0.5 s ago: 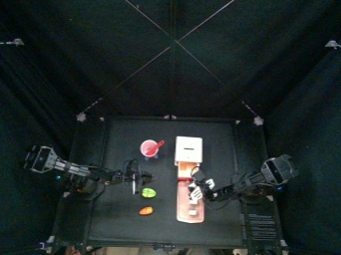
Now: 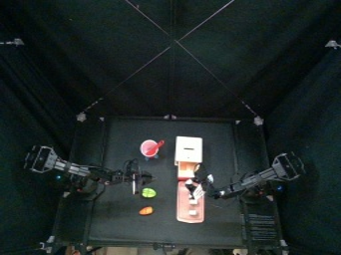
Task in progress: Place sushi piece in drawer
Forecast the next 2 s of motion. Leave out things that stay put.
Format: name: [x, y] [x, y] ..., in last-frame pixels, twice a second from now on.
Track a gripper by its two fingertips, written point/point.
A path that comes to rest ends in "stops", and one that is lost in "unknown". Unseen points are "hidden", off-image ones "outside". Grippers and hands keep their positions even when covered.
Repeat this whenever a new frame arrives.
sushi piece: [189, 182] [190, 171] [187, 171] stops
right gripper: [186, 185]/[191, 180] [188, 174]/[192, 169] [185, 174]/[190, 169] stops

